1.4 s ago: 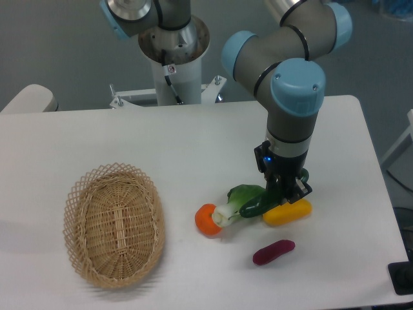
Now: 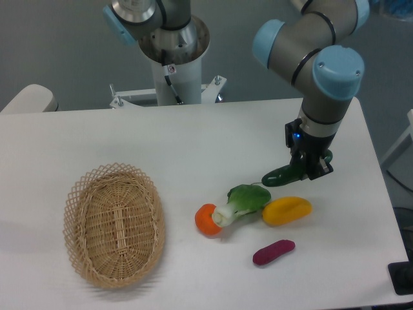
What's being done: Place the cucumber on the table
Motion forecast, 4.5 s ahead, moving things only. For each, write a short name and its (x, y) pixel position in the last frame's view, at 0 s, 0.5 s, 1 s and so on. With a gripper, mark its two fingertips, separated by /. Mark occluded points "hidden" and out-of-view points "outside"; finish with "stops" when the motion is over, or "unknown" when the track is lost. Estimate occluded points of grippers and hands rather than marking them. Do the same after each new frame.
dark green cucumber: (297, 170) (306, 172) (317, 174) (311, 173) (310, 175) (311, 176) (312, 176) hidden (312, 176) (312, 176)
gripper: (301, 173)/(296, 167) (313, 178)/(309, 171) (322, 180)/(320, 173) (312, 175)/(310, 169) (311, 178)/(309, 171) (330, 190)/(315, 162) (330, 207)/(305, 179) (315, 235)/(281, 207) (303, 220)/(271, 193) (308, 209)/(276, 182)

